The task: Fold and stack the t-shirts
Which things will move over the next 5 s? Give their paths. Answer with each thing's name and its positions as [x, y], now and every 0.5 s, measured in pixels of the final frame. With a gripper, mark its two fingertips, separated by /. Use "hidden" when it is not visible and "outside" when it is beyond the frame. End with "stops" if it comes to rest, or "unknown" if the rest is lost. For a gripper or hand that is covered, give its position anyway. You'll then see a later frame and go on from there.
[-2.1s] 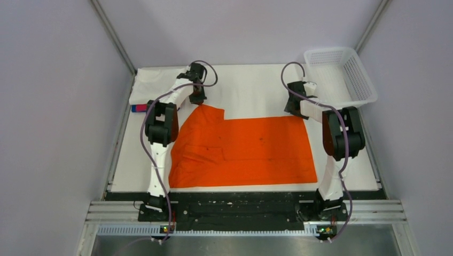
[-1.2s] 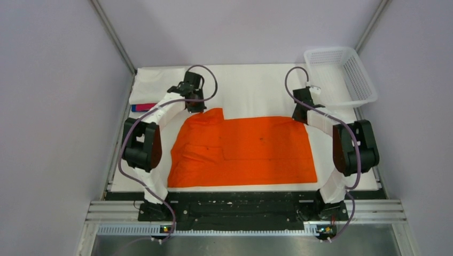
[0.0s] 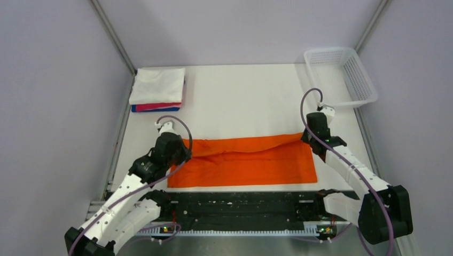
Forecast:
orange t-shirt: [243, 162] [243, 162] [243, 162] [242, 160] [246, 147] [253, 128] [248, 122] [244, 123] stops
robot's left gripper: [191, 152]/[191, 152] [195, 179]/[200, 177] [191, 165]/[209, 158] [194, 157]/[210, 147] [200, 131]/[214, 121] [230, 83]/[238, 73] [238, 75]/[243, 64] [237, 74]/[248, 64] [219, 144]/[235, 141] [224, 173]/[228, 172] [230, 179]/[230, 179]
robot's right gripper: [307, 134]/[307, 135] [302, 140]/[312, 144] [296, 132]/[315, 140] [279, 143]/[297, 149] [281, 140]/[299, 146] [269, 144]/[286, 147] [243, 164]/[259, 161] [243, 148]/[260, 146] [268, 161]/[285, 164] [271, 165]/[277, 167] [270, 173]/[270, 173]

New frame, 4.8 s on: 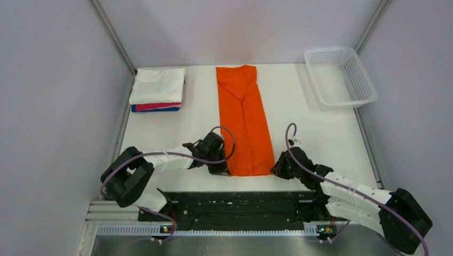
orange t-shirt: [244, 123] [243, 129] [242, 115] [241, 110] stops
robot's left gripper: [230, 174]/[230, 174] [232, 179]/[232, 179] [229, 139]/[229, 139] [222, 117]/[222, 117] [218, 115]/[223, 111] [209, 116]/[222, 107] [198, 138]/[213, 129] [198, 141]/[212, 133] [212, 146]/[226, 140] [224, 143]/[225, 142] [224, 143]/[224, 143]
robot's right gripper: [271, 170]/[272, 170] [265, 174]/[265, 174] [265, 139]/[266, 139] [263, 114]/[263, 114] [262, 108]/[264, 109] [259, 107]/[275, 111] [237, 121]/[253, 121] [231, 100]/[247, 101] [256, 111]/[272, 114] [265, 128]/[274, 131] [264, 136]/[268, 137]

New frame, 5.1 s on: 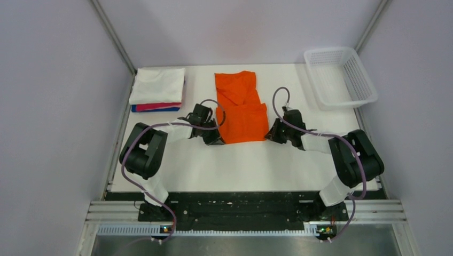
orange t-shirt: [241, 108] [236, 124] [233, 132] [231, 127] [231, 123] [231, 122] [232, 122] [232, 123] [232, 124] [232, 123] [218, 114]
robot's left gripper: [224, 143]/[224, 143] [215, 154]/[215, 154] [206, 136]/[206, 136] [204, 111]/[204, 111] [210, 104]/[210, 104] [201, 102]/[214, 93] [213, 128]/[226, 120] [211, 130]/[225, 123] [202, 124]/[218, 119] [222, 120]/[223, 120] [201, 102]/[201, 102]
robot's right gripper: [265, 137]/[266, 137] [263, 151]/[263, 151] [258, 133]/[259, 133] [254, 113]/[254, 113] [256, 106]/[256, 106] [260, 98]/[270, 106] [235, 126]/[244, 131] [243, 132]/[252, 136] [268, 119]/[284, 121] [279, 127]/[296, 130] [282, 128]/[301, 133]

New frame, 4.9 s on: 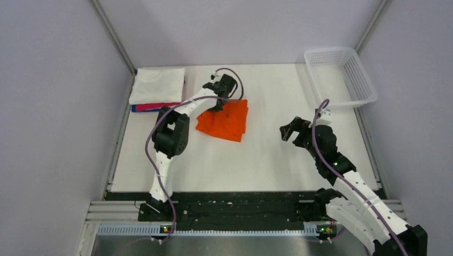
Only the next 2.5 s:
orange t-shirt: [224, 119] [194, 94] [177, 76] [167, 73] [160, 84] [160, 84]
robot's left gripper: [208, 110]/[208, 110] [184, 80]/[184, 80] [173, 63]/[173, 63] [161, 59]/[161, 59] [144, 69]/[150, 70] [133, 65]/[152, 64]
robot's right gripper: [282, 127]/[300, 132] [284, 128]/[302, 133] [284, 129]/[303, 134] [286, 129]/[304, 135] [288, 132]/[307, 138] [289, 133]/[308, 139]

